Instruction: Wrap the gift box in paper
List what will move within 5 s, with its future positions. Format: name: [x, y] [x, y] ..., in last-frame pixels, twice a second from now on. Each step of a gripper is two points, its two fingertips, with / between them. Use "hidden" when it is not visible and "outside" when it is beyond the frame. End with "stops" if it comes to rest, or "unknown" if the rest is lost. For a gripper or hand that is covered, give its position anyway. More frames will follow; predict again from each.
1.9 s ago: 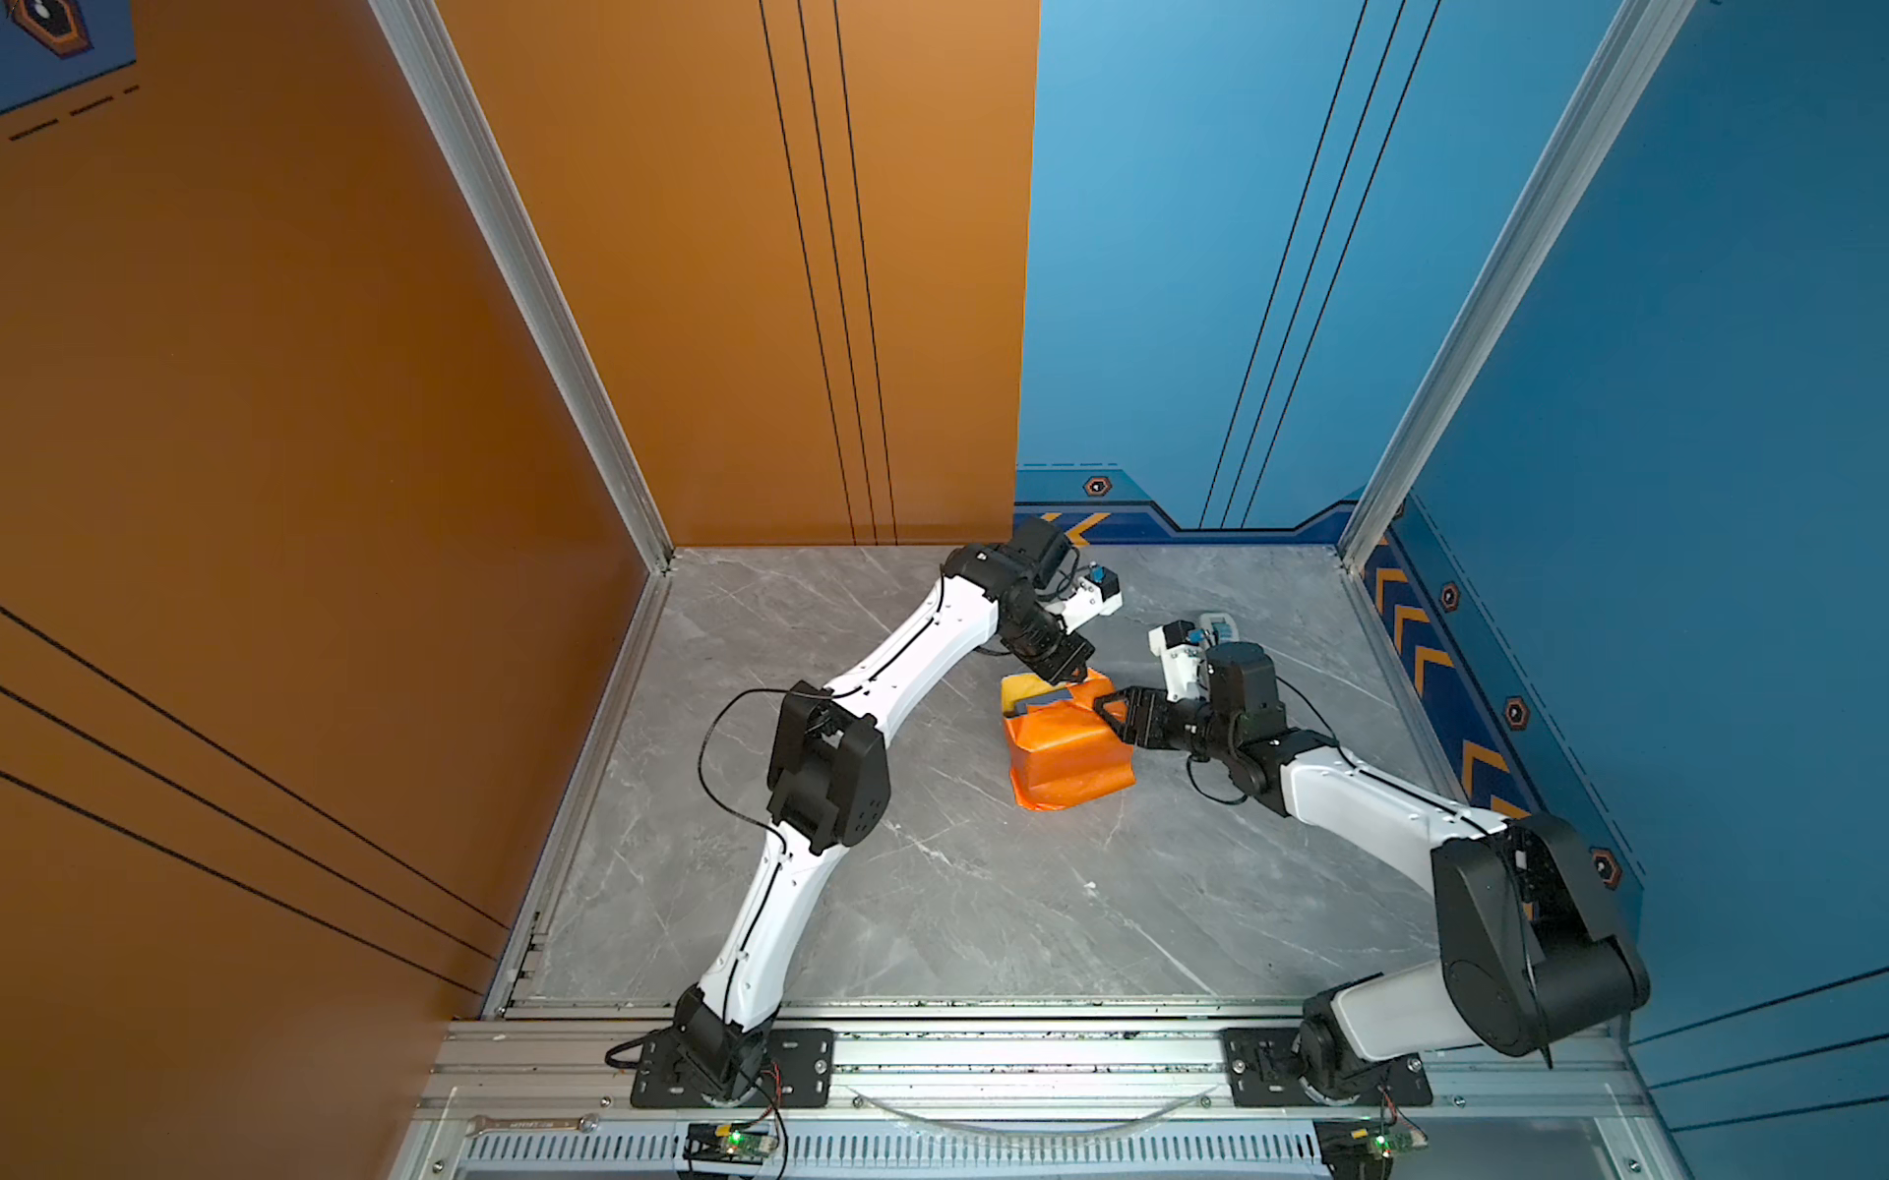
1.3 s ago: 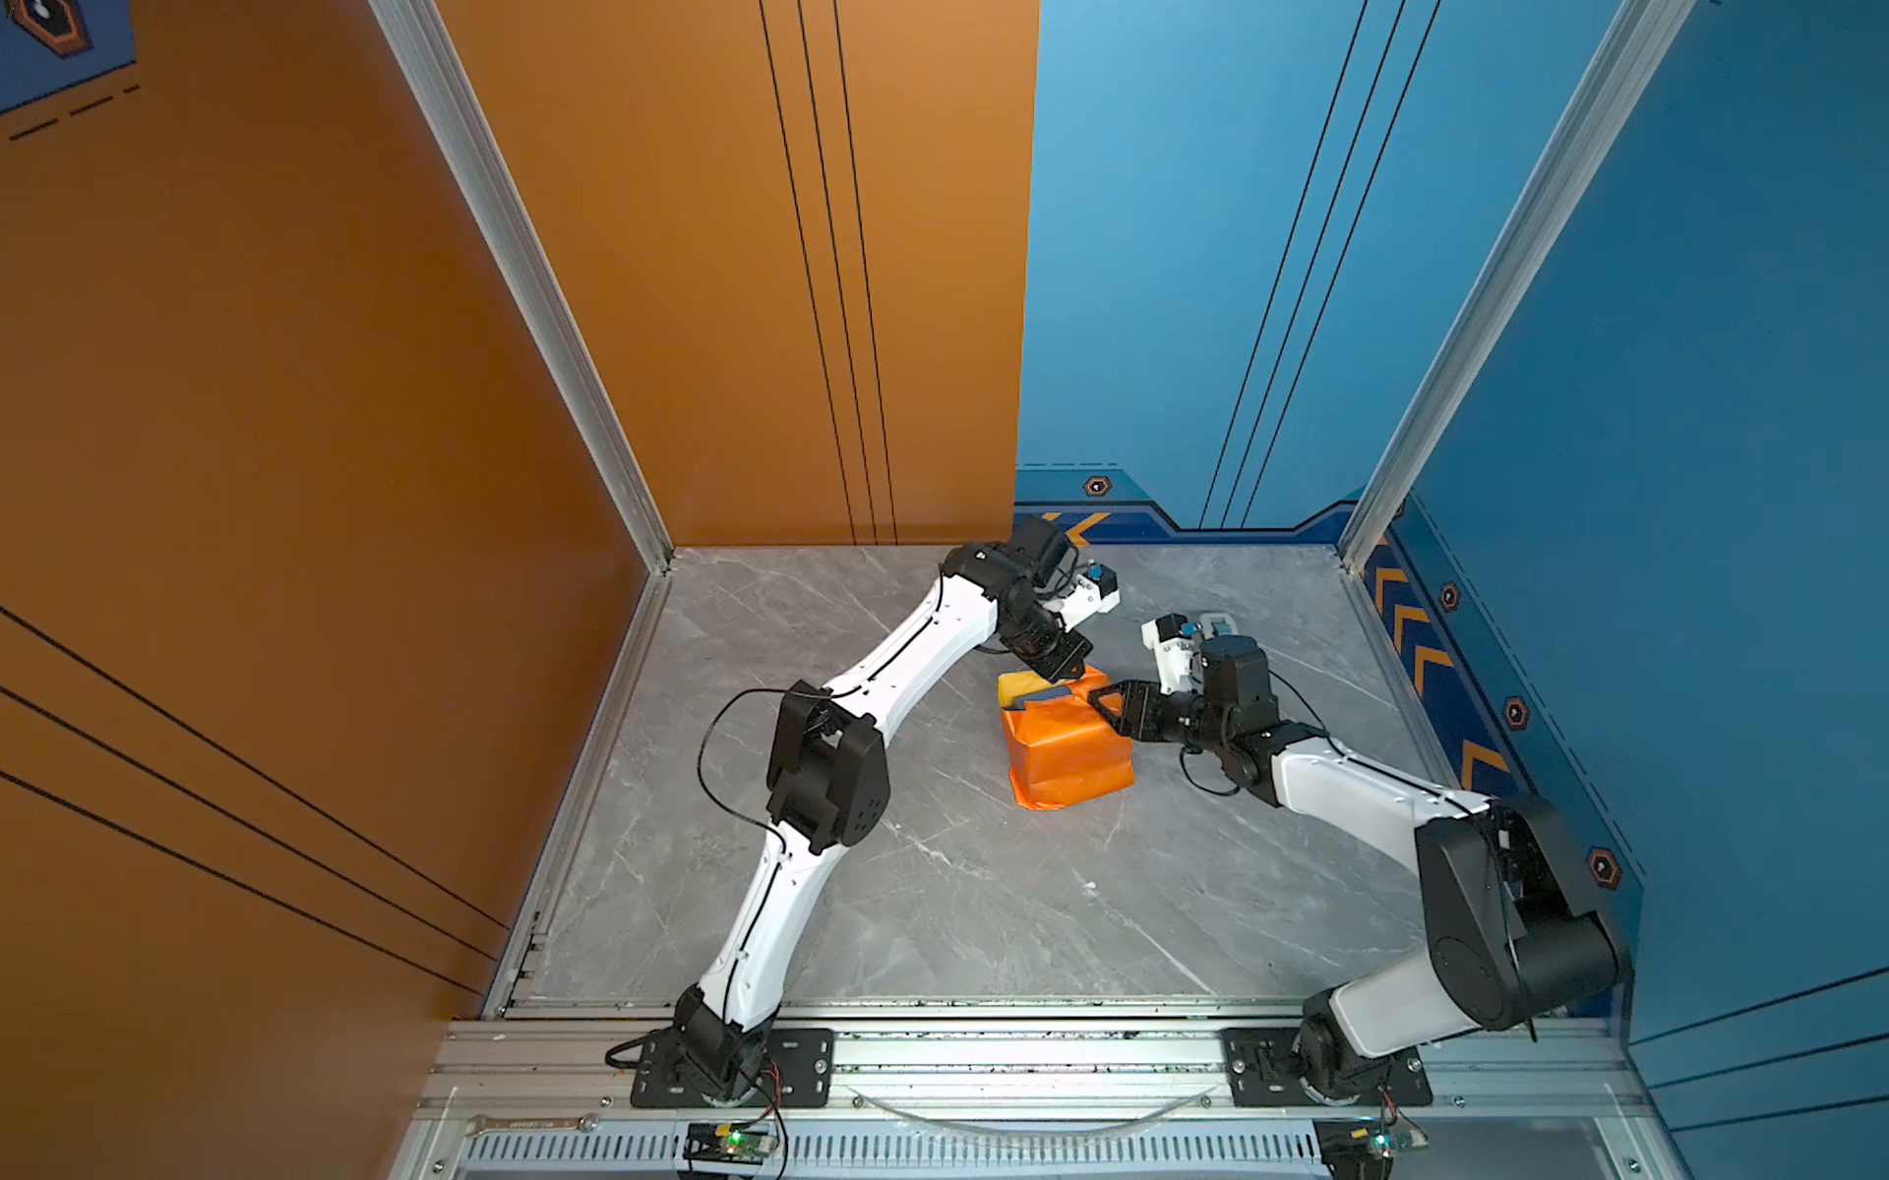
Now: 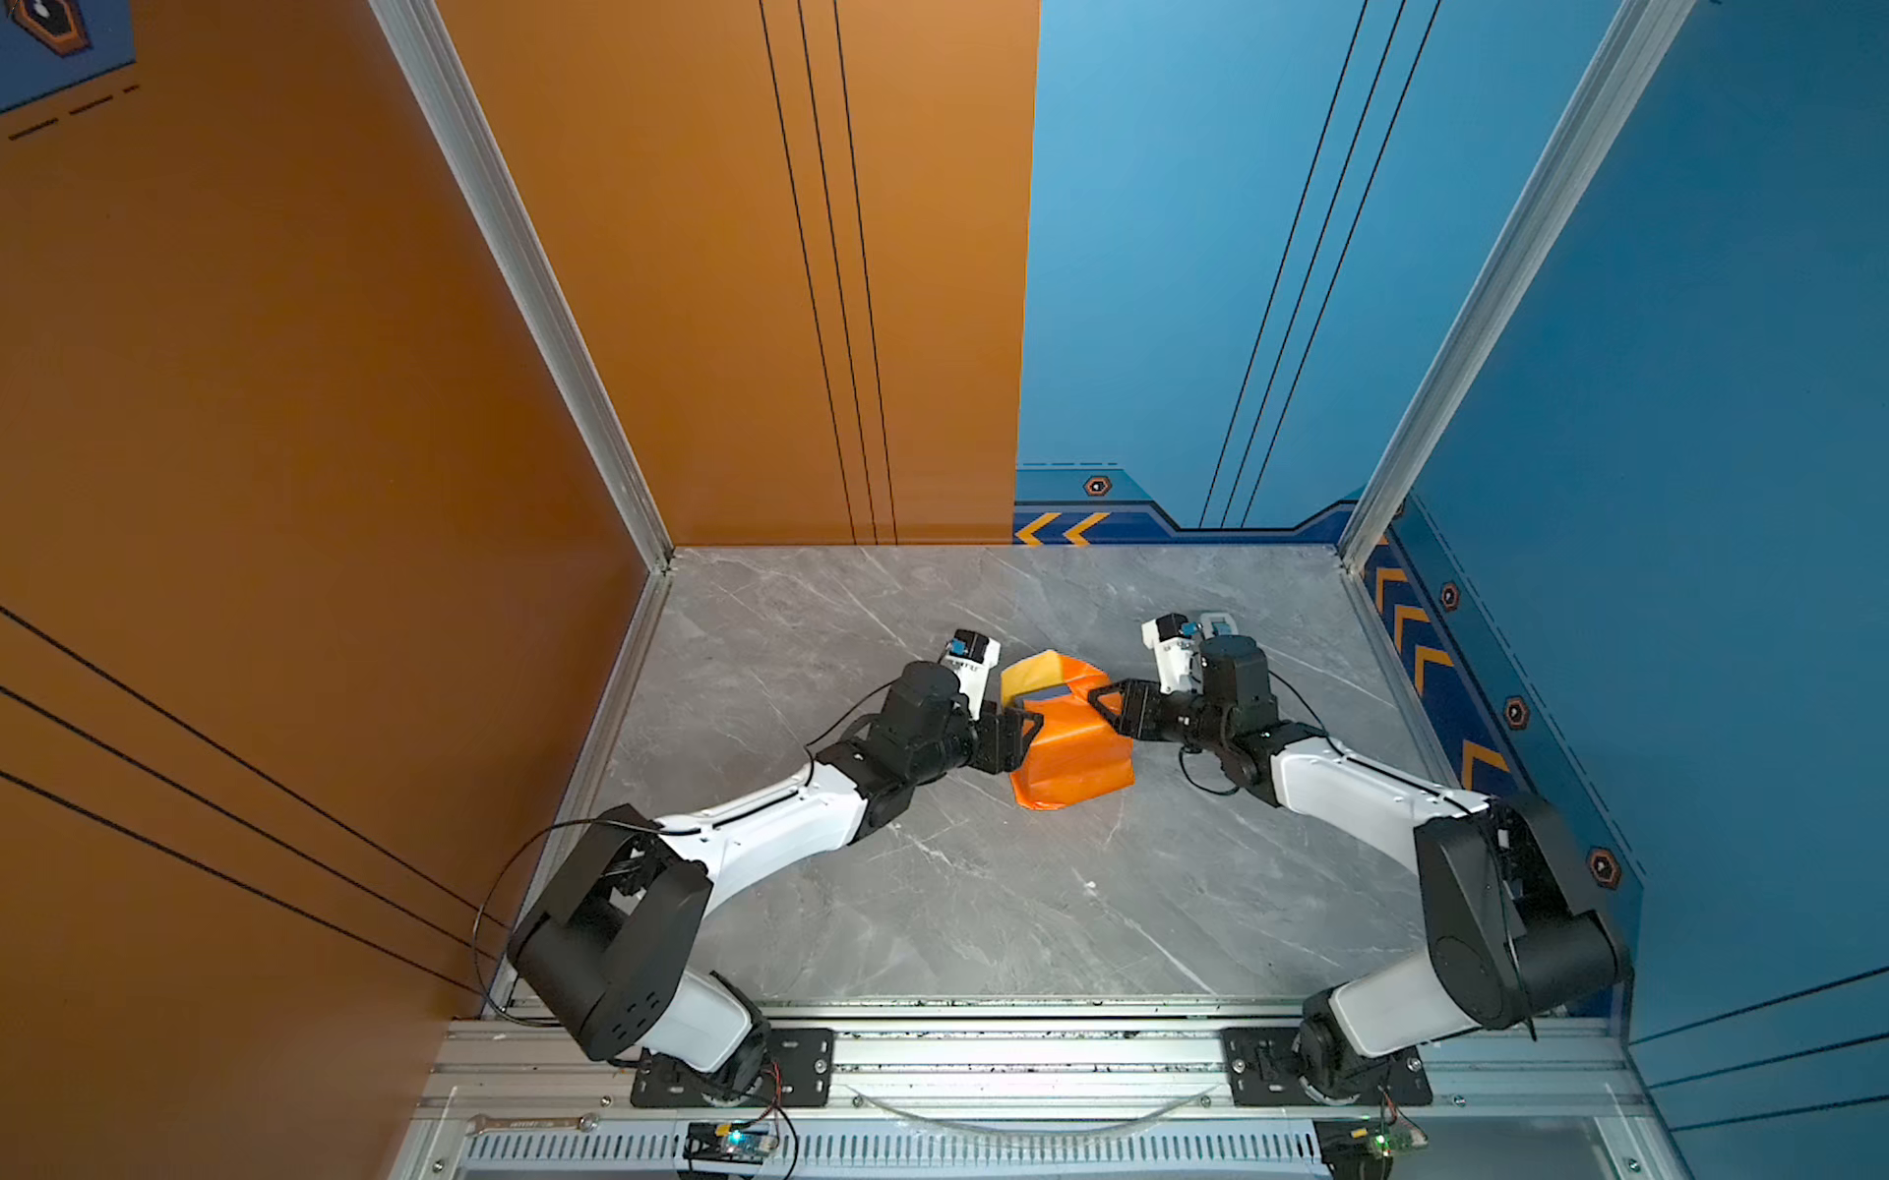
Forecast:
robot's left gripper: [1000, 709]/[1042, 721] [1021, 712]/[1038, 715] [998, 676]/[1039, 684] [984, 728]/[1027, 736] [1013, 720]/[1018, 721] [982, 704]/[1010, 707] [938, 711]/[972, 710] [986, 707]/[1018, 708] [1002, 693]/[1023, 695] [1033, 687]/[1041, 690] [1038, 693]/[1051, 699]

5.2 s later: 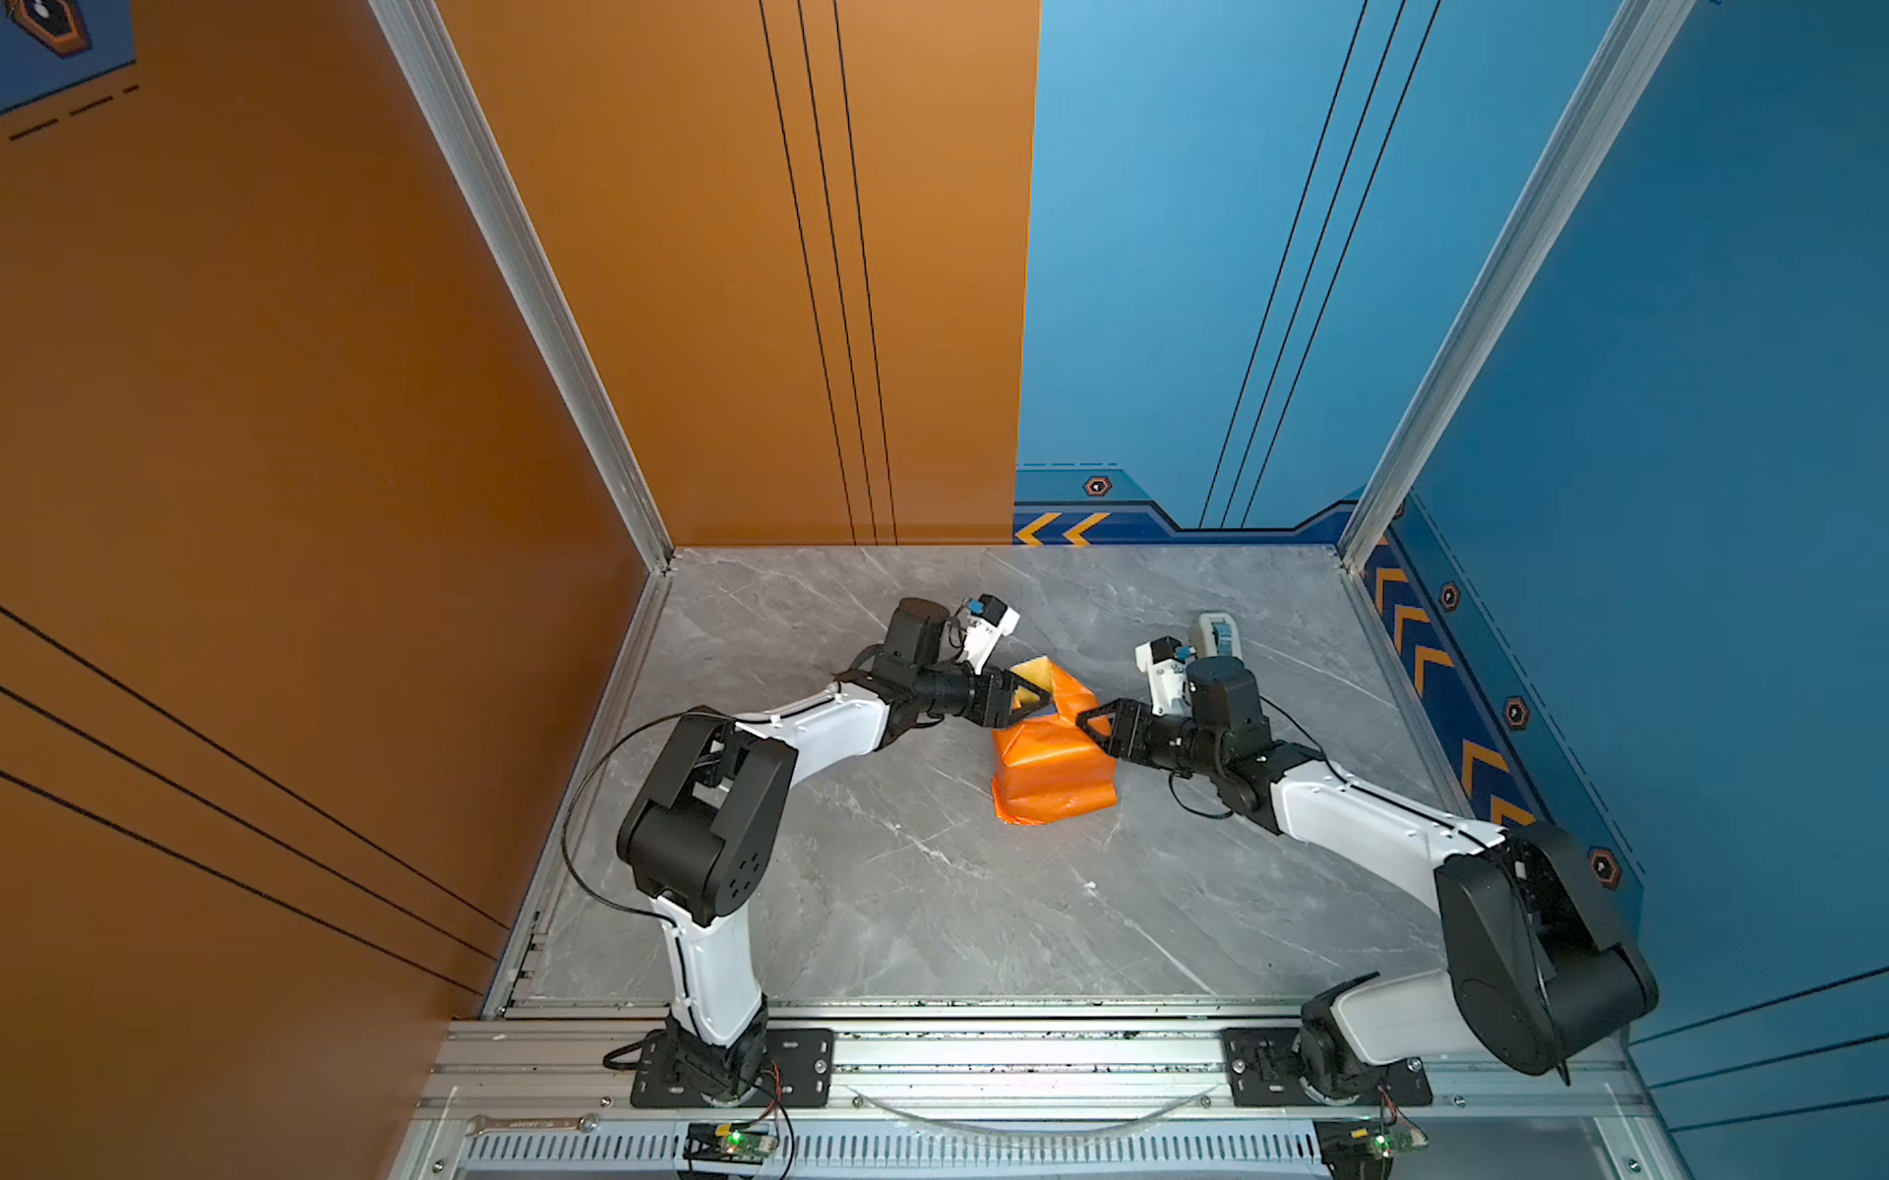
robot's left gripper: [1026, 689]/[1047, 698] [1042, 694]/[1046, 695] [1038, 697]/[1053, 705] [930, 689]/[966, 694] [959, 768]/[992, 769] [983, 759]/[1017, 761] [985, 716]/[1015, 718] [1004, 708]/[1025, 712] [1035, 700]/[1042, 703] stops

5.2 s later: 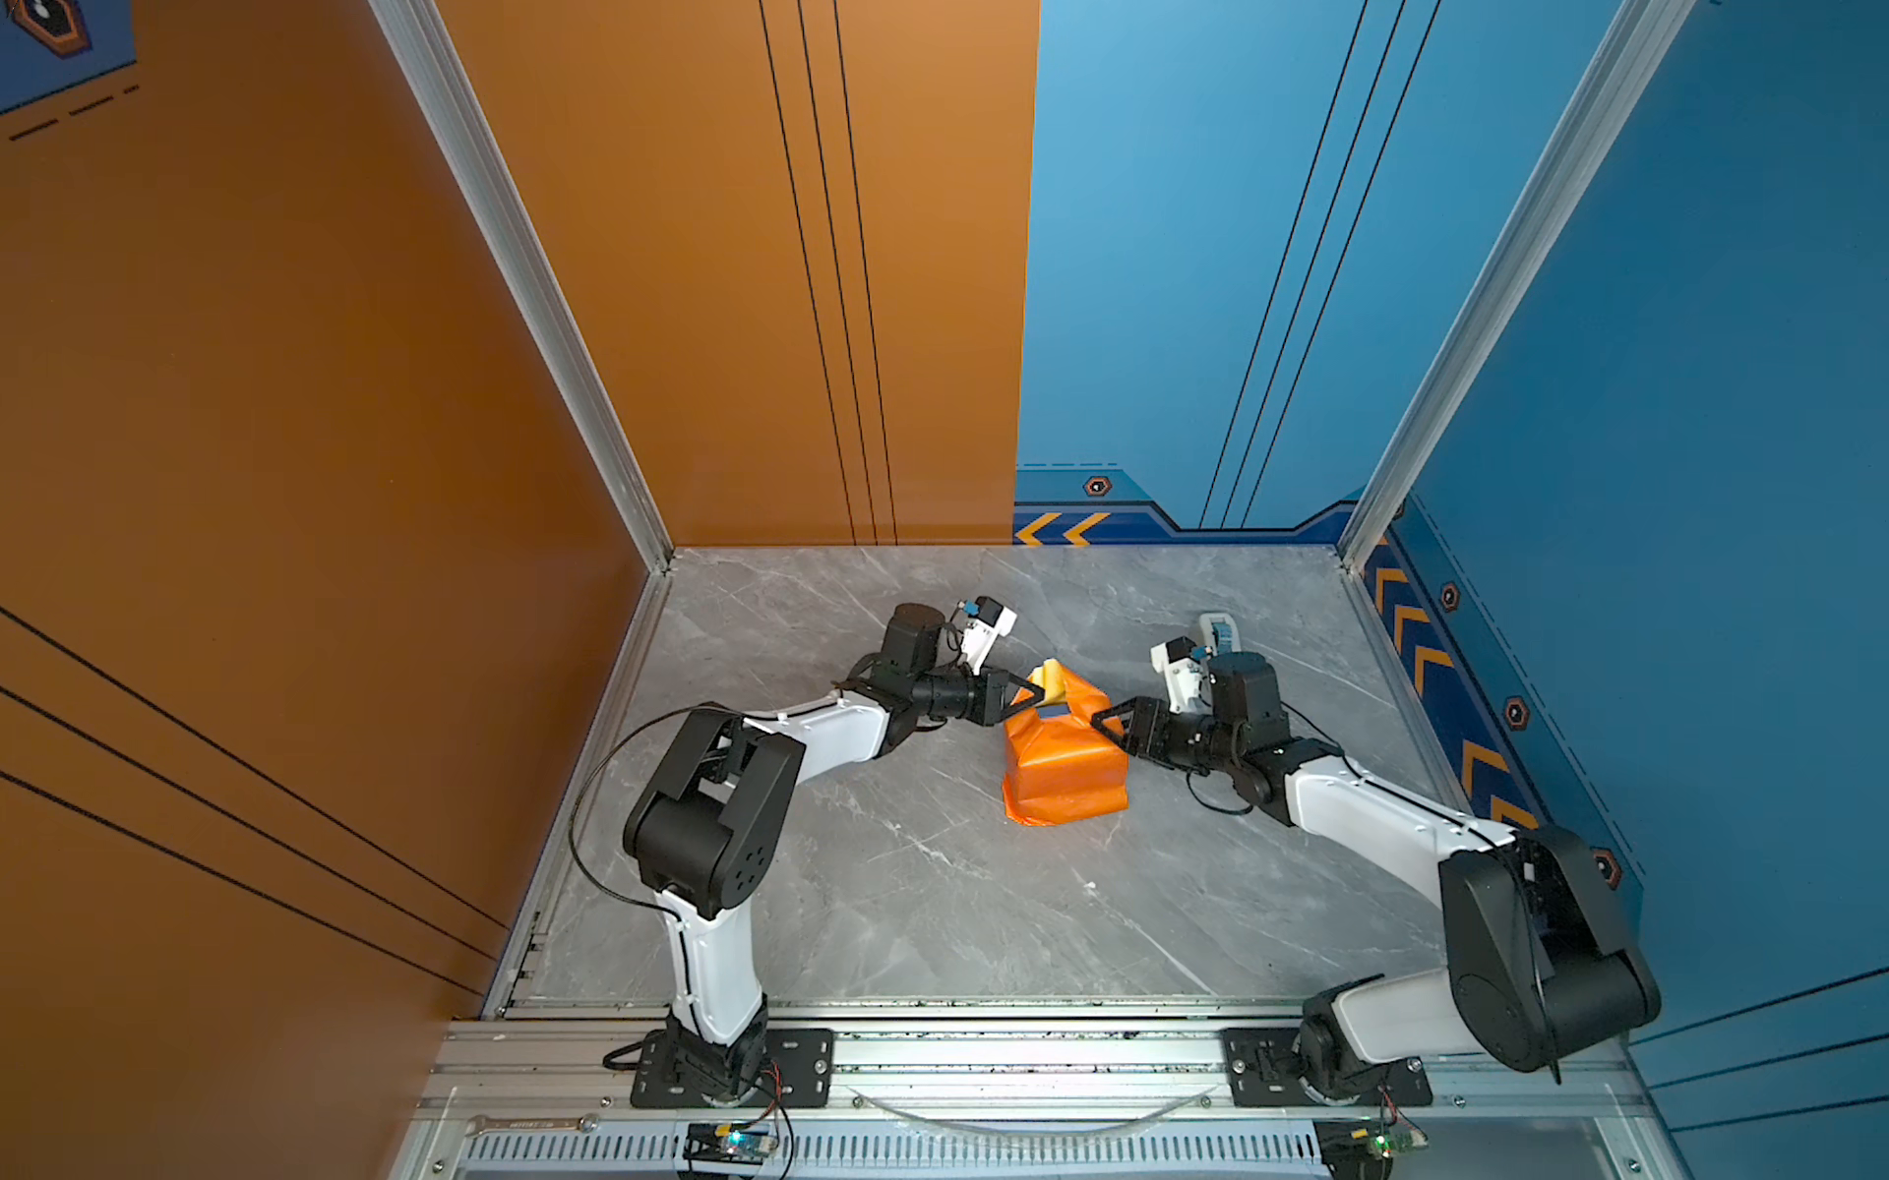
gift box in orange wrapping paper: [1063, 749] [1060, 758] [1062, 769] [1069, 786] [1077, 796] stops
robot's left gripper: [1044, 695]/[1044, 695] [1038, 706]/[1043, 708] [1043, 712]/[1044, 712] [1058, 751]/[1058, 751] [1069, 764]/[1070, 765] [1072, 767]/[1072, 767] [1072, 772]/[1072, 772] [1081, 779]/[1081, 780] [1081, 779]/[1081, 780] [1084, 779]/[1084, 780] [1048, 724]/[1074, 770]
robot's right gripper: [1093, 724]/[1113, 732] [1088, 728]/[1109, 736] [1087, 729]/[1109, 736] [1085, 727]/[1109, 737] [1131, 728]/[1165, 760] [1121, 765]/[1141, 799] [1101, 738]/[1118, 766] [1094, 738]/[1136, 768] [1080, 739]/[1129, 768] [1081, 758]/[1130, 778] [1090, 756]/[1125, 772]

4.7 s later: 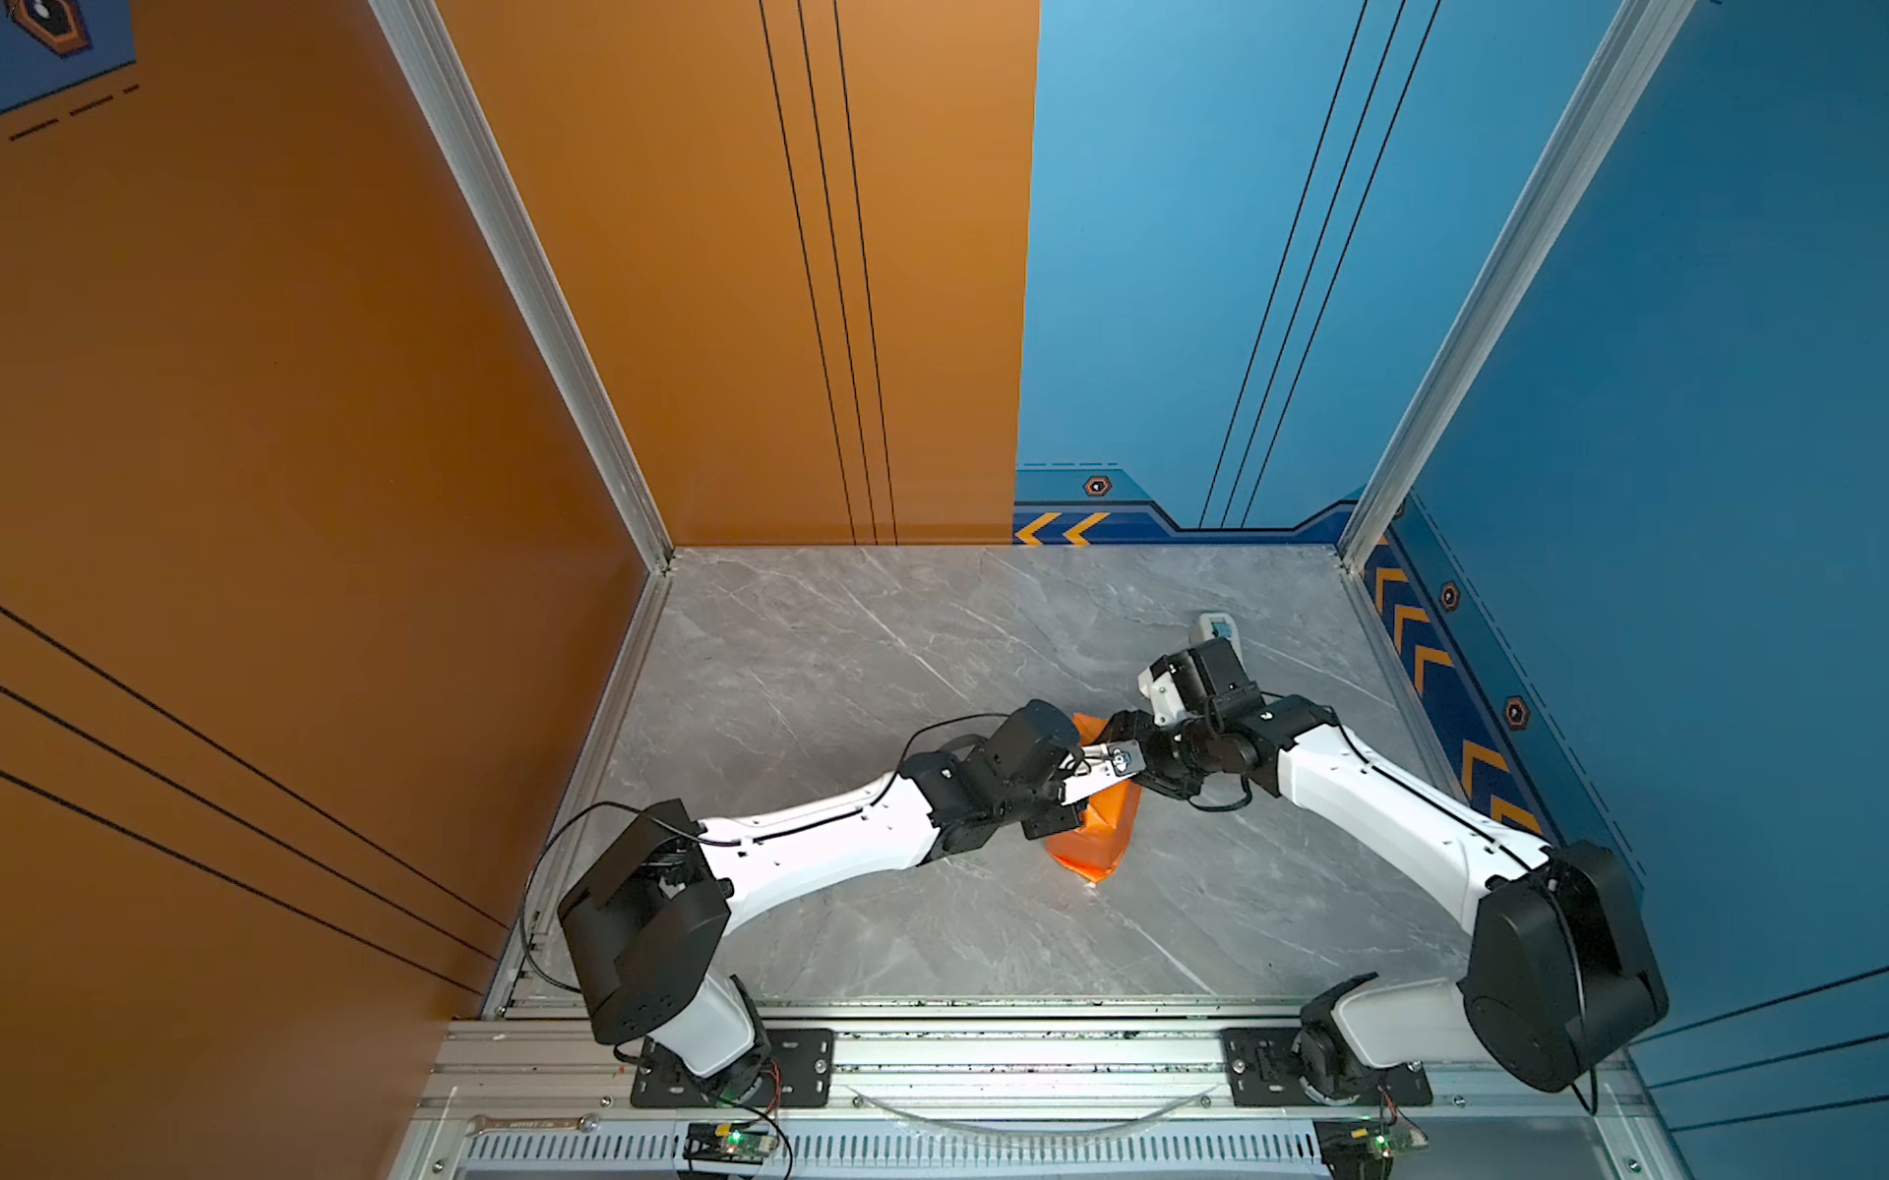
robot's left gripper: [1079, 764]/[1086, 785] [998, 692]/[1037, 722] [1024, 740]/[1061, 744] [1048, 749]/[1077, 752] stops
robot's right gripper: [1088, 757]/[1128, 774] [1089, 753]/[1120, 769] [1087, 752]/[1117, 768] [1084, 750]/[1121, 771] [1094, 776]/[1139, 792] [1090, 809]/[1135, 816] [1114, 777]/[1159, 792] [1107, 793]/[1138, 801] [1091, 754]/[1145, 765] [1076, 779]/[1140, 776] [1094, 780]/[1135, 785]

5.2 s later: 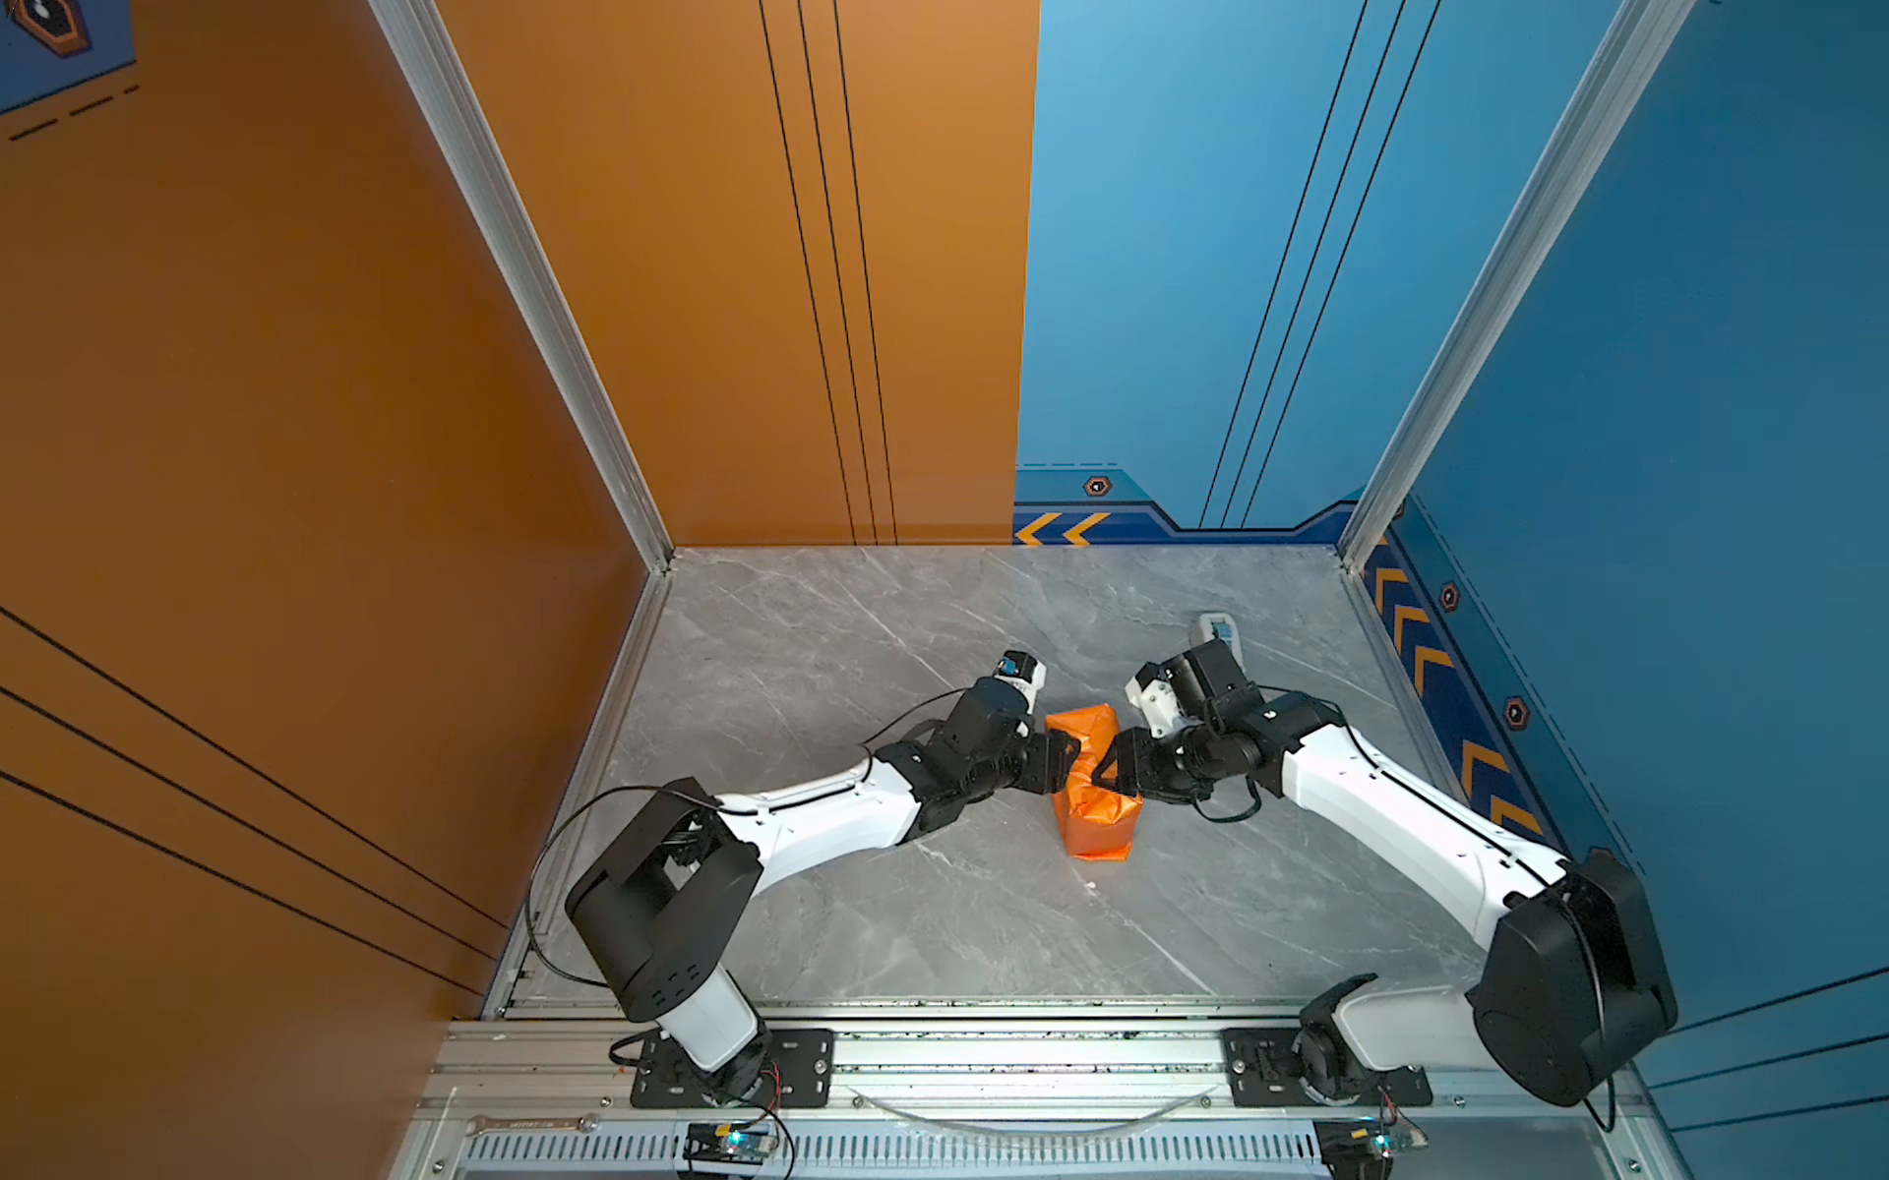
robot's right gripper: [1095, 780]/[1127, 786] [1093, 777]/[1116, 784] [1081, 776]/[1121, 791] [1172, 700]/[1201, 719] [1225, 641]/[1247, 654] [1222, 649]/[1241, 660] [1224, 645]/[1236, 654] stops

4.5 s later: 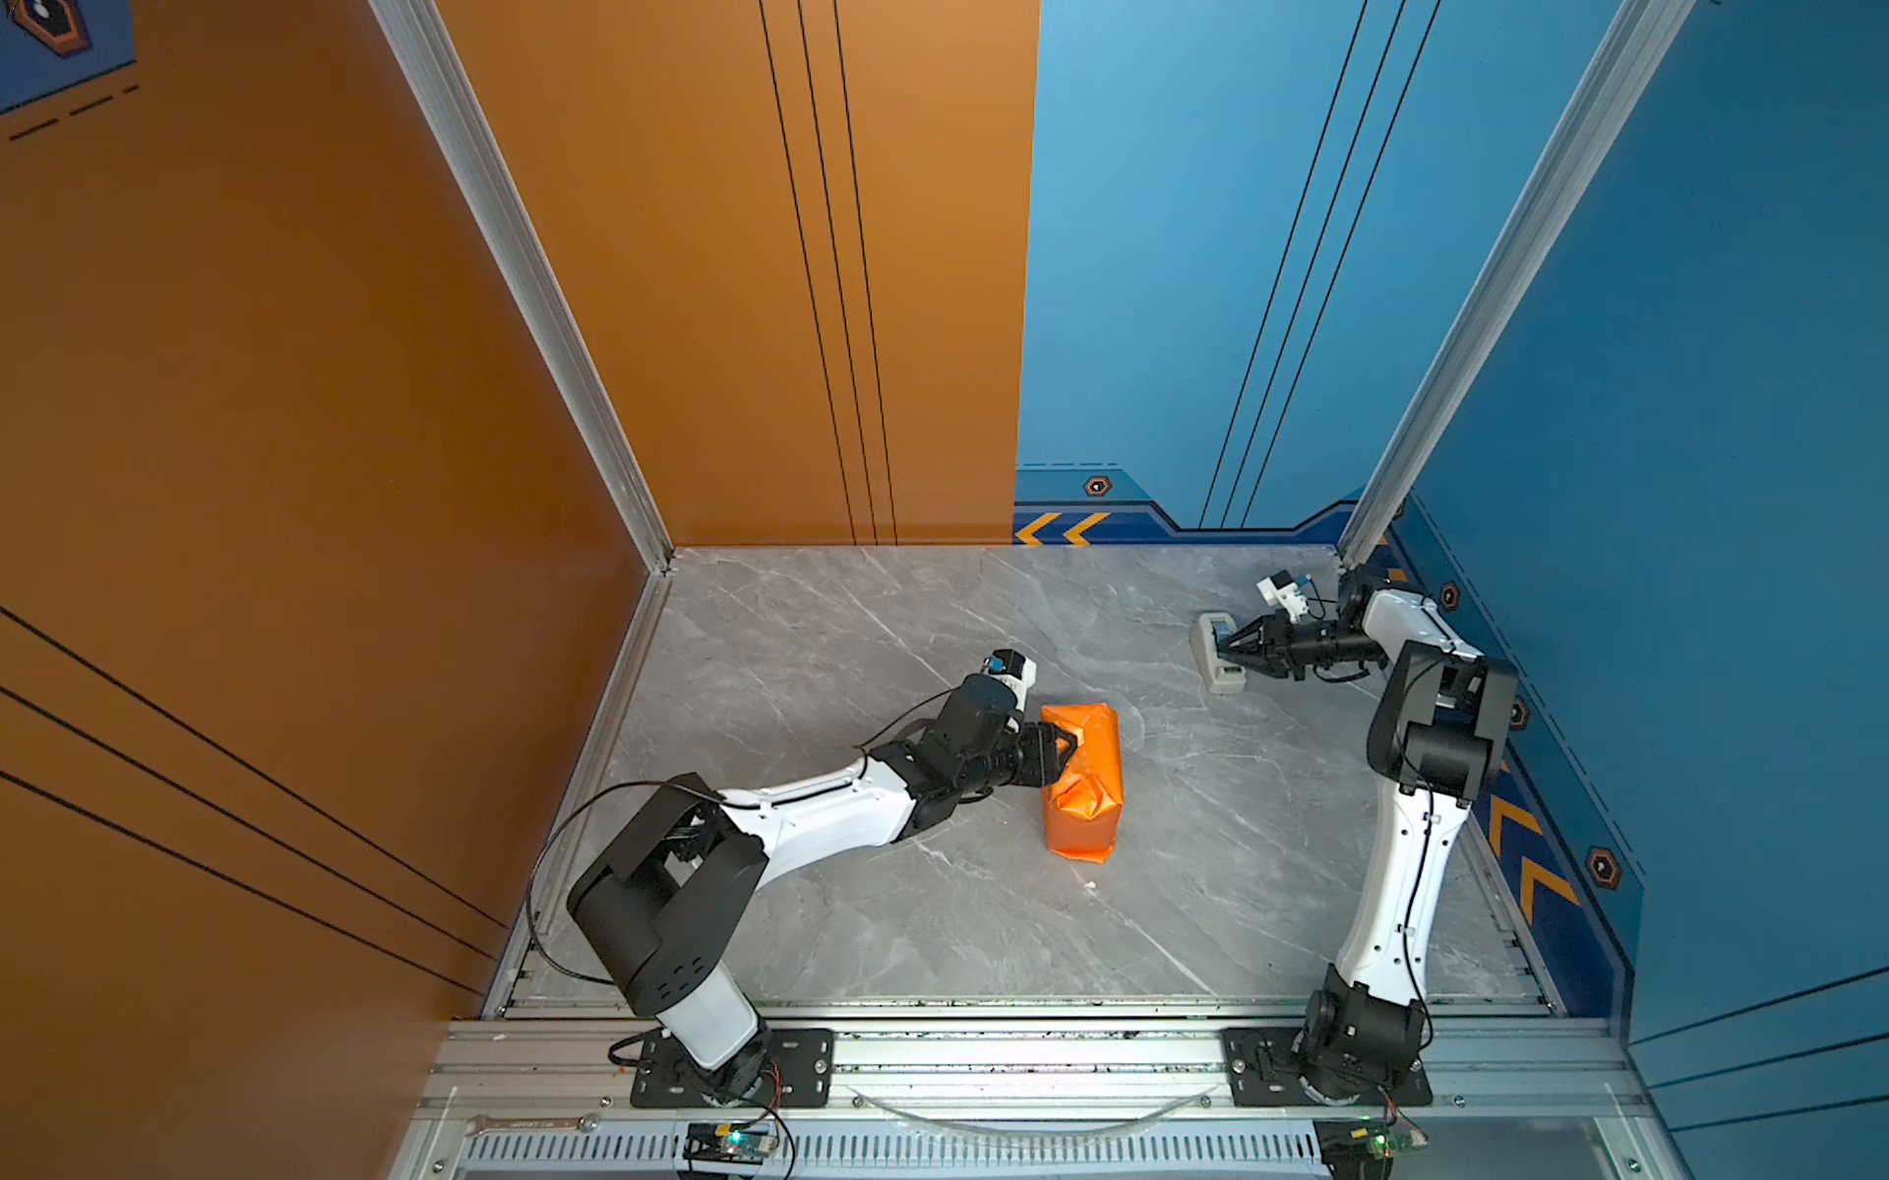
robot's right gripper: [1218, 647]/[1224, 655] [1221, 649]/[1224, 654] [1221, 652]/[1221, 652] [1222, 651]/[1222, 652] [1228, 649]/[1228, 649] [1239, 688]/[1239, 689] [1237, 710]/[1237, 710] [1221, 733]/[1221, 733] [1217, 703]/[1217, 703] [1107, 729]/[1108, 730] [1090, 753]/[1091, 754]

